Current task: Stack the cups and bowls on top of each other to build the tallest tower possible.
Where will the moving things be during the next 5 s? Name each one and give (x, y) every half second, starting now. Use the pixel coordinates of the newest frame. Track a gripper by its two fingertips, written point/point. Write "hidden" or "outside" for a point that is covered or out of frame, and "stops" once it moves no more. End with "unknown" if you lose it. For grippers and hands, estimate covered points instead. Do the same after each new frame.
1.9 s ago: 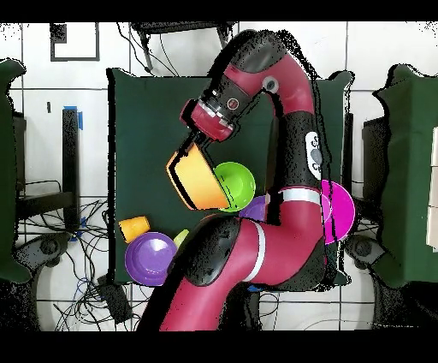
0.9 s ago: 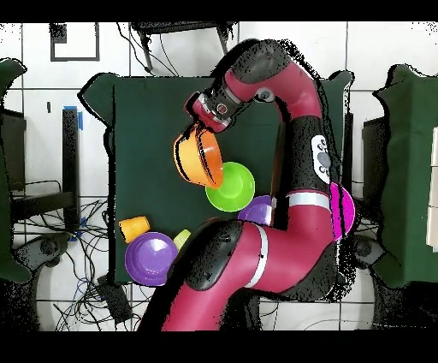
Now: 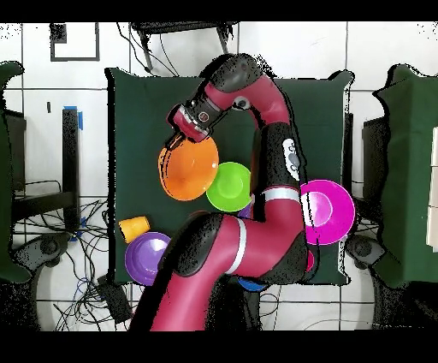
large orange bowl: (189, 168) (167, 164) (150, 165) (146, 168) (144, 169) (143, 172) (146, 175) (148, 175) (148, 173) (147, 171) (148, 169)
gripper: (171, 145)/(171, 145) (155, 151)/(155, 151) (139, 152)/(139, 152) (133, 151)/(133, 151) (131, 151)/(131, 151) (130, 154)/(130, 154) (132, 158)/(132, 158) (133, 154)/(133, 154) (134, 151)/(134, 151) (133, 148)/(133, 148) (138, 141)/(138, 141)

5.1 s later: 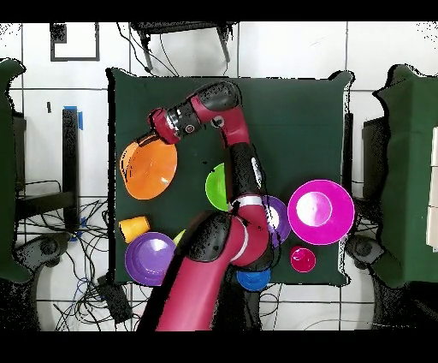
large orange bowl: (149, 169) (151, 158) (154, 152) (157, 148) (158, 143) (158, 141) (159, 146) (160, 157) (156, 159) stops
green bowl: (230, 187) (230, 187) (230, 187) (230, 187) (230, 187) (230, 187) (230, 187) (229, 188) (223, 193) (220, 195) (220, 195)
gripper: (141, 142)/(141, 142) (149, 139)/(149, 139) (156, 140)/(156, 140) (166, 136)/(166, 136) (164, 129)/(164, 129) (164, 126)/(164, 126) (167, 139)/(167, 139) (166, 162)/(166, 162) (158, 162)/(158, 162) (157, 163)/(157, 163) (160, 165)/(160, 165)

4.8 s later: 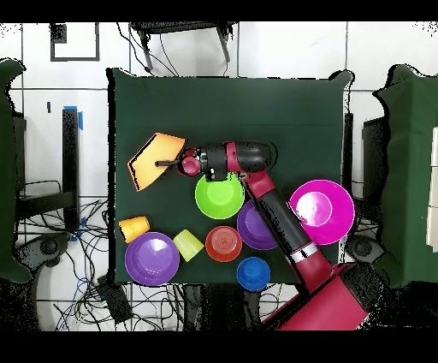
large orange bowl: (156, 160) (158, 163) (160, 162) (161, 162) (162, 161) (164, 161) (174, 159) (181, 153) (180, 148) (178, 140) (181, 128)
large magenta bowl: (321, 212) (321, 212) (321, 212) (322, 212) (323, 212) (325, 212) (332, 213) (338, 213) stops
gripper: (158, 163)/(158, 163) (163, 168)/(163, 168) (168, 167)/(168, 167) (168, 166)/(168, 166) (170, 165)/(170, 165) (172, 165)/(172, 164) (177, 164)/(179, 156) (189, 154)/(191, 146) (189, 147)/(192, 138) (181, 137)/(185, 128) (181, 122)/(187, 112)

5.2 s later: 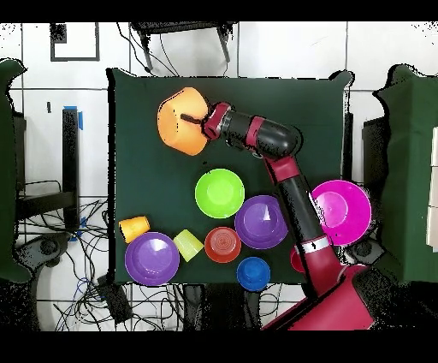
large orange bowl: (183, 121) (188, 115) (199, 116) (201, 115) (201, 114) (200, 111) (200, 113) (199, 116) (198, 117) stops
gripper: (184, 115)/(191, 105) (190, 109)/(197, 100) (209, 111)/(212, 104) (212, 111)/(215, 104) (214, 108)/(218, 101) (212, 105)/(216, 97) (214, 97)/(221, 89) (255, 83)/(266, 78) (262, 90)/(273, 85) (250, 102)/(260, 95) (222, 110)/(232, 103)

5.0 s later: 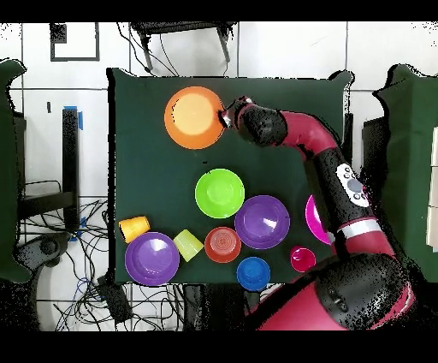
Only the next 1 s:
gripper: (222, 110)/(232, 103) (202, 102)/(215, 95) (194, 99)/(209, 95)

